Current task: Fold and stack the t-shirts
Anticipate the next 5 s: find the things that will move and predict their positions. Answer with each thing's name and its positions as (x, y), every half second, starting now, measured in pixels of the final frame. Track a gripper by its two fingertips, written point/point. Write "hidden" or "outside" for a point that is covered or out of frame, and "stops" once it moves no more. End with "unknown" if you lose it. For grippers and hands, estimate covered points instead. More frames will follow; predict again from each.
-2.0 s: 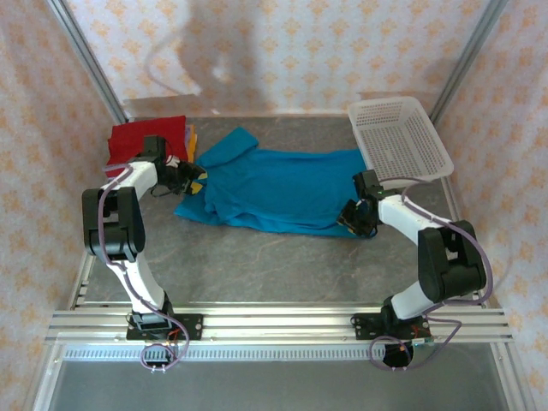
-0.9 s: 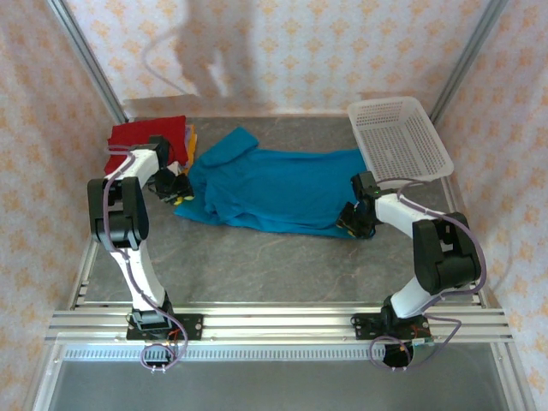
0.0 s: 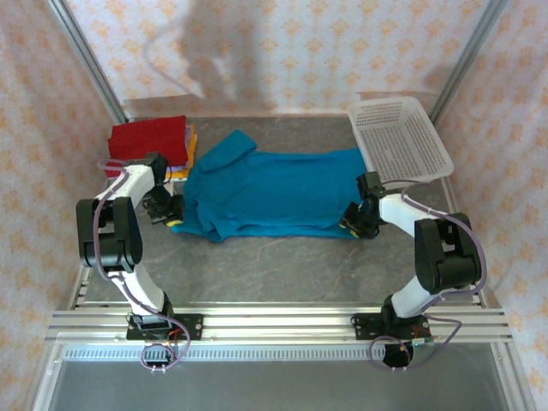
teal t-shirt: (273, 192) (274, 203) (275, 212) stops
robot's left gripper: (177, 224)/(178, 223) (173, 239)/(173, 239) (163, 236)/(175, 232) (189, 243)/(198, 238) (188, 240)/(196, 235) (185, 236)/(193, 231) (186, 238)/(193, 232) (190, 240)/(198, 235) (198, 231)/(205, 226) (208, 211)/(216, 207) (224, 201)/(233, 201)
robot's right gripper: (344, 226)/(352, 232) (347, 236)/(355, 242) (353, 252)/(361, 258) (309, 241)/(320, 247) (235, 246)/(245, 250) (223, 255)/(232, 259) (223, 255)/(223, 255) (232, 229)/(232, 229) (241, 213)/(241, 213) (248, 202)/(256, 206) (292, 217)/(302, 222)

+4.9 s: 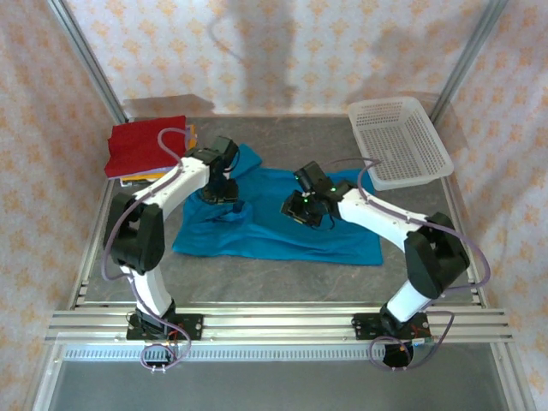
robot's left gripper: (221, 202)/(231, 201) (224, 207)/(232, 208) (219, 190)/(220, 190) (210, 183)/(218, 189) (209, 188)/(223, 189) (219, 196)/(228, 194) (223, 196)/(227, 195) (220, 179)/(220, 179) (207, 175)/(207, 175) (227, 180)/(227, 180) (217, 175)/(224, 170)
robot's right gripper: (285, 213)/(295, 217) (299, 221)/(309, 227) (308, 231)/(317, 236) (310, 233)/(319, 238) (307, 226)/(317, 231) (307, 226)/(317, 231) (307, 224)/(317, 229) (307, 229)/(317, 234) (303, 224)/(313, 229) (302, 222)/(312, 227) (291, 213)/(301, 217)

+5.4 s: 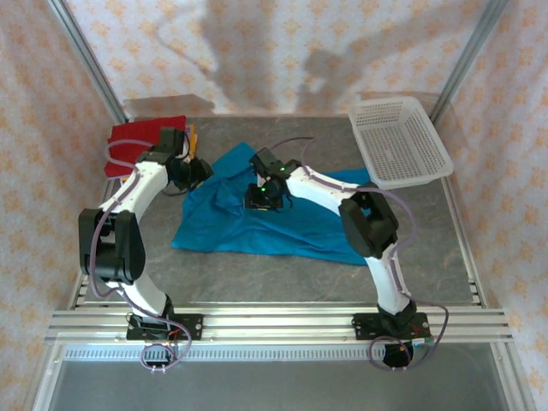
robot's left gripper: (202, 181)/(210, 175) (191, 226)/(200, 221) (189, 235)/(199, 231) (189, 238)/(199, 233) (190, 241)/(199, 237) (190, 241)/(199, 237) (194, 215)/(204, 211) (217, 189)/(226, 187) (225, 186)/(232, 184) (230, 183)/(230, 183) (228, 170)/(228, 170)
robot's right gripper: (249, 206)/(259, 207) (233, 200)/(242, 200) (234, 198)/(239, 198) (238, 199)/(239, 199) (245, 197)/(245, 197) (259, 188)/(259, 188) (265, 197)/(265, 197) stops

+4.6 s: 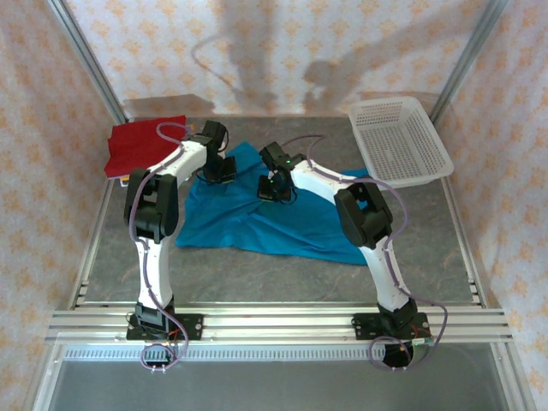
teal t-shirt: (277, 209) (277, 208) (277, 209) (277, 209) (277, 211) (276, 217) (275, 219) (274, 218) (275, 219) (277, 221) (276, 224)
robot's left gripper: (230, 180)/(230, 180) (227, 167)/(228, 167) (211, 172)/(222, 168) (203, 233)/(215, 228) (201, 234)/(213, 228) (194, 248)/(206, 240) (192, 238)/(205, 230) (194, 250)/(208, 243) (194, 254)/(208, 247) (194, 255)/(207, 248) (190, 238)/(205, 231)
robot's right gripper: (265, 198)/(265, 198) (261, 194)/(266, 195) (285, 188)/(301, 191) (336, 236)/(356, 246) (348, 237)/(364, 252) (355, 239)/(370, 255) (356, 232)/(368, 242) (357, 237)/(362, 240) (365, 233)/(365, 233) (365, 243)/(369, 247) (363, 236)/(375, 246)

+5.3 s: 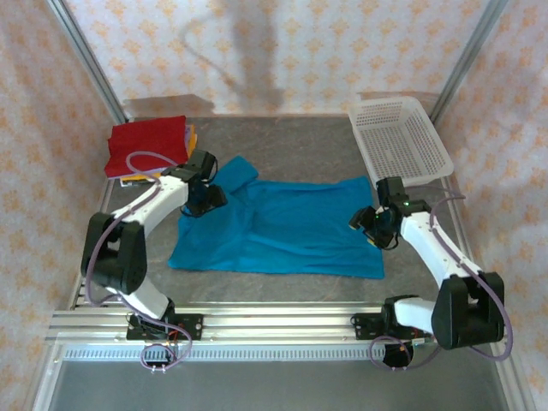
robot's left gripper: (206, 210)/(221, 204) (213, 222)/(227, 216) (206, 222)/(222, 216) (198, 231)/(213, 224) (198, 184)/(213, 178) (220, 167)/(233, 164) (229, 164)/(235, 163) (224, 150)/(224, 150) (206, 148)/(206, 148) (197, 161)/(198, 161) (198, 158)/(198, 158)
robot's right gripper: (354, 227)/(368, 239) (343, 235)/(358, 247) (341, 245)/(356, 257) (333, 249)/(349, 261) (332, 214)/(349, 225) (329, 202)/(346, 210) (330, 192)/(347, 200) (331, 187)/(348, 195) (335, 185)/(351, 191) (338, 179)/(352, 182) (342, 186)/(352, 187)

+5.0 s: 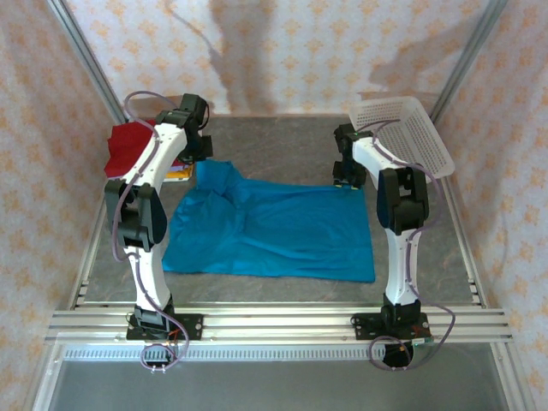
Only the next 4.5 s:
teal t-shirt: (265, 226) (265, 226) (263, 229) (264, 236) (265, 241) stops
robot's left gripper: (198, 158)/(198, 158) (199, 156)/(199, 156) (191, 165)/(191, 165) (190, 183)/(191, 183) (189, 204)/(190, 204) (187, 232)/(195, 231) (203, 202)/(216, 200) (222, 198)/(229, 197) (228, 197)/(228, 197) (231, 208)/(231, 208)
robot's right gripper: (342, 186)/(352, 187) (349, 186)/(349, 186) (354, 197)/(354, 197) (356, 217)/(356, 217) (354, 229)/(364, 231) (353, 222)/(366, 225) (350, 218)/(363, 221) stops

